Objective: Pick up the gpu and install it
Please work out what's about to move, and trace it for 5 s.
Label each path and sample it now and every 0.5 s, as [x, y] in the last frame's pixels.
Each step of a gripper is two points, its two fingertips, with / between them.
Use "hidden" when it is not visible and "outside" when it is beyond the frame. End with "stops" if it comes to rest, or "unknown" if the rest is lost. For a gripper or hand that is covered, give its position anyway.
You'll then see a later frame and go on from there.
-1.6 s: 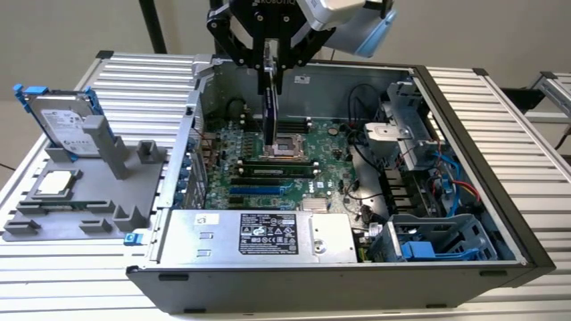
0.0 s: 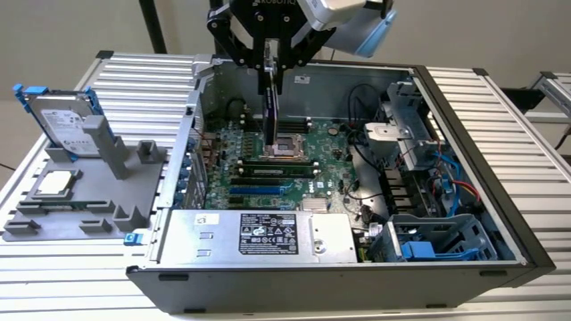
graphics card with black cooler: [270, 95] [271, 95] [271, 95] [272, 95] [273, 95] [275, 95] [276, 95] [278, 95] stops
gripper: [270, 90]/[270, 90] [270, 90]/[270, 90] [270, 89]/[270, 89] [270, 90]/[270, 90] [271, 89]/[271, 89] [273, 90]/[273, 90] [276, 90]/[276, 90] [277, 90]/[277, 90] stops

